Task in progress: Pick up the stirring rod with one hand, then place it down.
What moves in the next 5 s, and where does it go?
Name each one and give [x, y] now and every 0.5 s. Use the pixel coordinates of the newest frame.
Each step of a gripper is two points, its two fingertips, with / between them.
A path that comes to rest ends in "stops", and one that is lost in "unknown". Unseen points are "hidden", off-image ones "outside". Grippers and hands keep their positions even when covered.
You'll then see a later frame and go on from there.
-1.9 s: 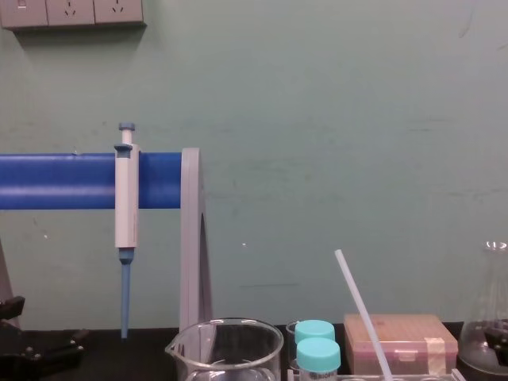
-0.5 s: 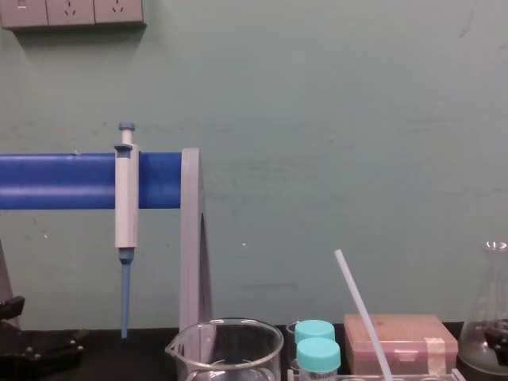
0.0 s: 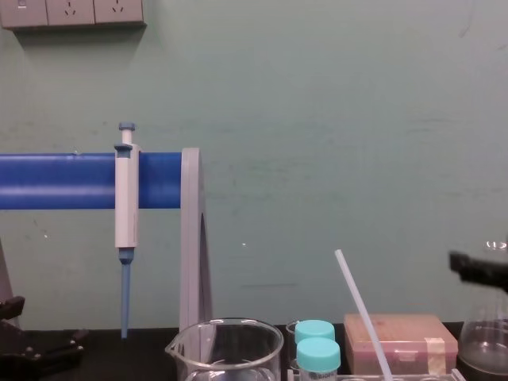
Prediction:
white translucent stirring rod: [376, 347] [376, 347] [376, 347] [376, 347] [376, 347] [376, 341] [374, 328] [373, 314] [379, 273] [396, 192] [412, 175]
right gripper: [452, 261]/[506, 249] [340, 194]/[391, 194] [315, 247]/[364, 243] [307, 284]/[354, 276] [309, 298]/[353, 291] [315, 290]/[349, 285] [324, 274]/[349, 269] [333, 257]/[348, 253] [348, 214]/[358, 210] [371, 131]/[383, 127] [387, 111]/[399, 108]

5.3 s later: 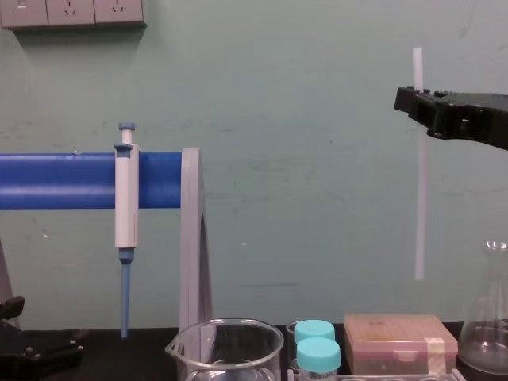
white translucent stirring rod: [421, 164] [421, 169] [418, 172] [414, 176] [410, 183] [406, 189] [401, 213] [396, 248] [390, 283] [388, 306] [387, 325]
right gripper: [397, 99]/[409, 96] [396, 104]/[408, 101] [392, 106]/[404, 103] [387, 111]/[399, 107] [384, 117]/[395, 114] [380, 124]/[391, 121] [375, 148]/[385, 144] [368, 183]/[378, 179] [361, 218]/[371, 213] [359, 242]/[368, 236] [358, 262]/[367, 257]

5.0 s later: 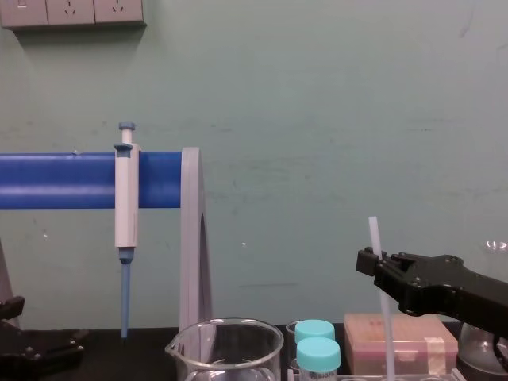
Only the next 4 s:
white translucent stirring rod: [387, 325] [386, 333] [385, 337] [388, 339] [401, 338] [404, 342] [412, 351] stops
right gripper: [358, 262]/[367, 257] [357, 271]/[367, 267] [356, 275]/[367, 270] [344, 277]/[373, 265] [337, 280]/[378, 262] [351, 286]/[398, 271] [388, 299]/[444, 293] [451, 312]/[497, 307] [499, 298]/[506, 294]

